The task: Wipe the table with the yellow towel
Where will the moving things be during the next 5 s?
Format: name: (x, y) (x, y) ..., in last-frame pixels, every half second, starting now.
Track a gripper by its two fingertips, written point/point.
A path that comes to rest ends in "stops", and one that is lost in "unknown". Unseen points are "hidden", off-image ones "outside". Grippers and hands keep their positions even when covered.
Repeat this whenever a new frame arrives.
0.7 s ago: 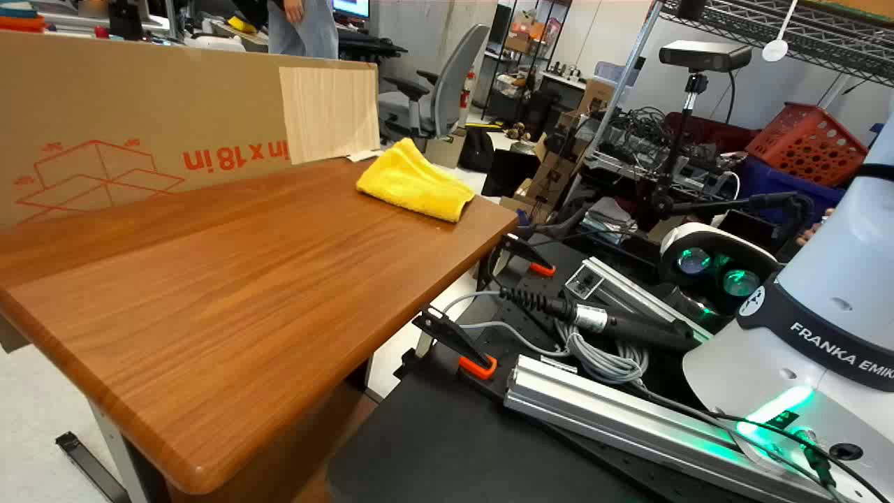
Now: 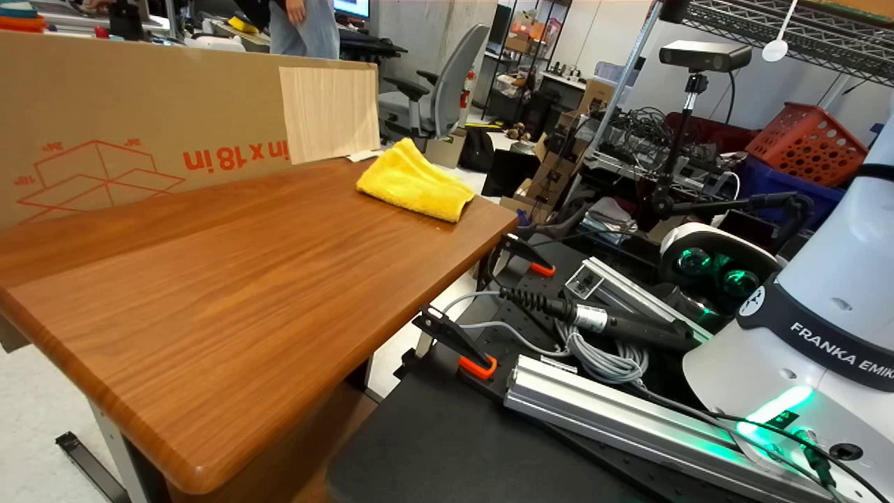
yellow towel: (413, 183) (413, 183) (413, 183) (413, 183) (414, 183) (416, 185) (427, 216) (432, 238) (391, 205) (360, 183) (340, 190)
gripper: (662, 24)/outside (553, 82)/(530, 61) (532, 125)/(499, 113) (508, 131)/(470, 119) (471, 176)/(429, 167) (459, 200)/(418, 195) (469, 226)/(431, 232) (469, 239)/(435, 256) (434, 201)/(391, 208) (404, 201)/(358, 205) (371, 210)/(319, 219)

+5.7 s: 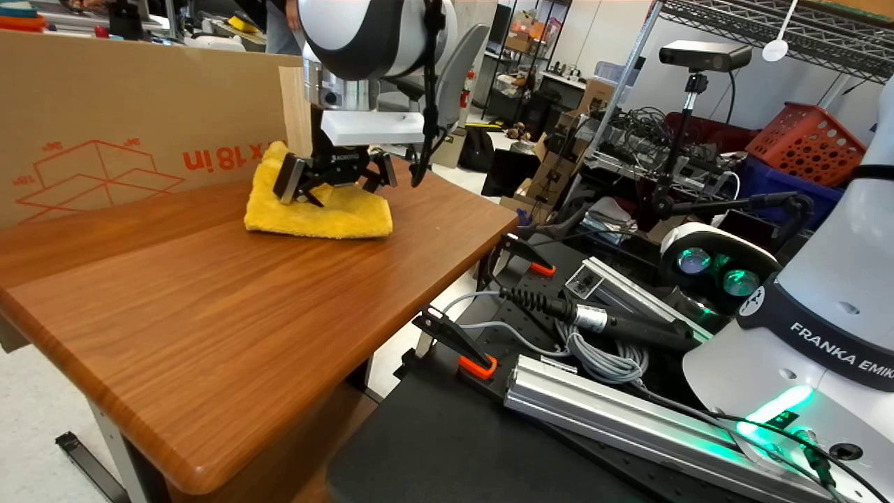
yellow towel: (313, 198) (264, 266) (270, 279) (339, 244) (409, 214) (423, 202) (399, 192) (346, 201) (281, 229) (267, 238) (330, 221)
gripper: (365, 213)/(314, 223) (321, 260)/(264, 289) (307, 290)/(247, 336) (381, 233)/(338, 257) (448, 219)/(410, 236) (467, 214)/(426, 225) (446, 200)/(401, 209) (399, 205)/(349, 219) (342, 227)/(283, 252) (312, 225)/(248, 254) (387, 215)/(340, 236)

